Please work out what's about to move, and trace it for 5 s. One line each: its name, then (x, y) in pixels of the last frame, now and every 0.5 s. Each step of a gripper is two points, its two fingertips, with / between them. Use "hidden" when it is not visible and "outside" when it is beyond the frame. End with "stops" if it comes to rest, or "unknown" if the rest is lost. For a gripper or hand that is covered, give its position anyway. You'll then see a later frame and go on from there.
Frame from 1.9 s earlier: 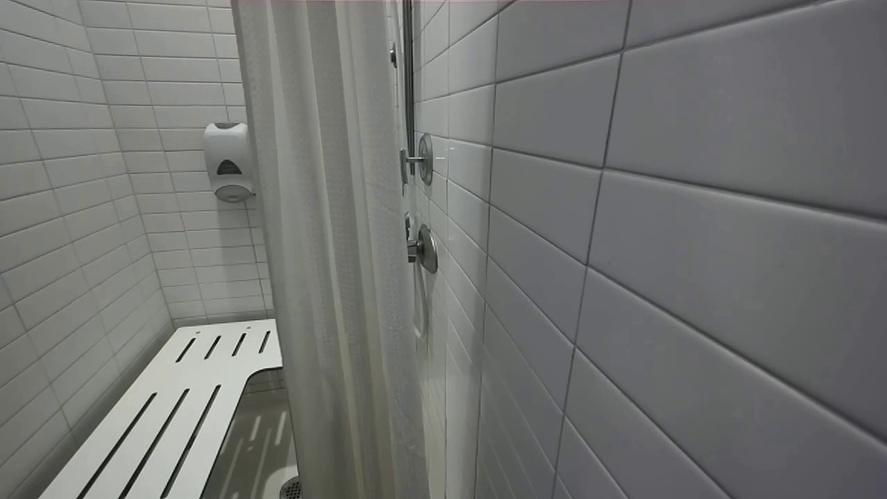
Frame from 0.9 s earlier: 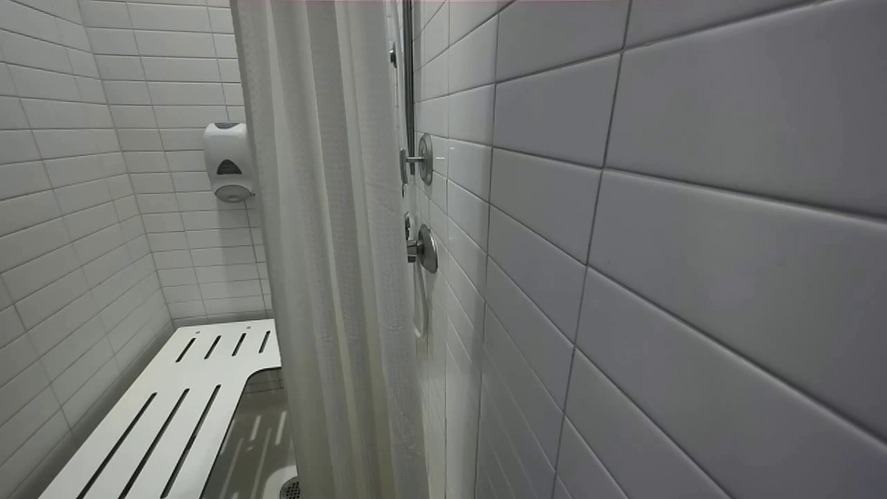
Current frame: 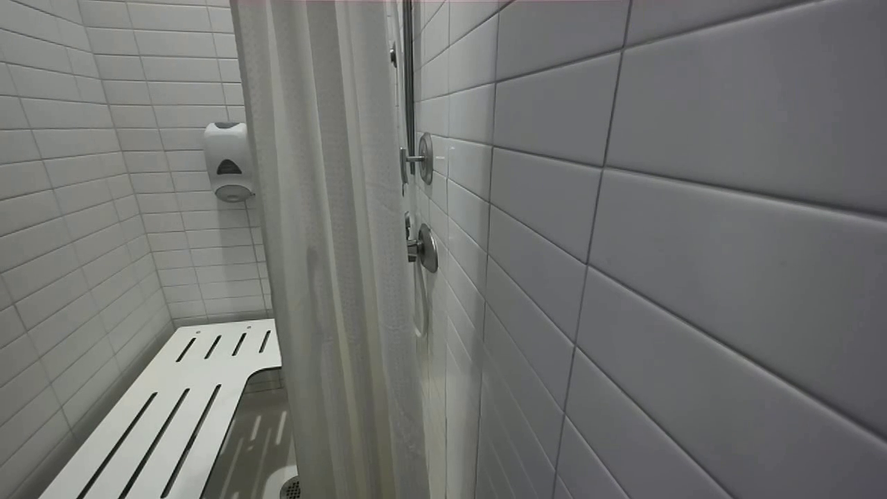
black robot gripper: outside outside outside outside outside outside outside outside outside (295, 14)/(297, 22) (295, 38)/(296, 43)

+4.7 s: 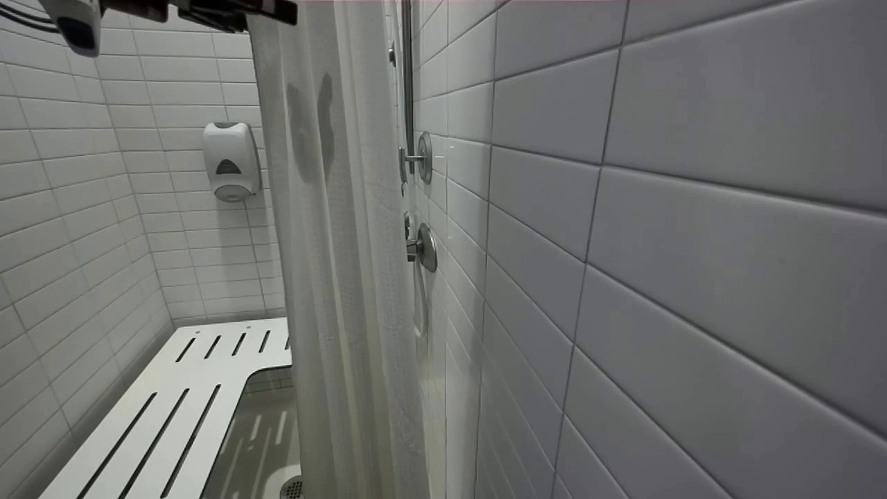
white shower curtain: (341, 238) (340, 237) (315, 233) (287, 231) (256, 229) (228, 230) (215, 234) (202, 239) (191, 244) stops
black robot gripper: (295, 14)/(297, 22) (285, 57)/(285, 60) (231, 81)/(231, 84) (171, 81)/(171, 84) (102, 82)/(102, 85) (39, 85)/(39, 87) outside outside outside outside outside

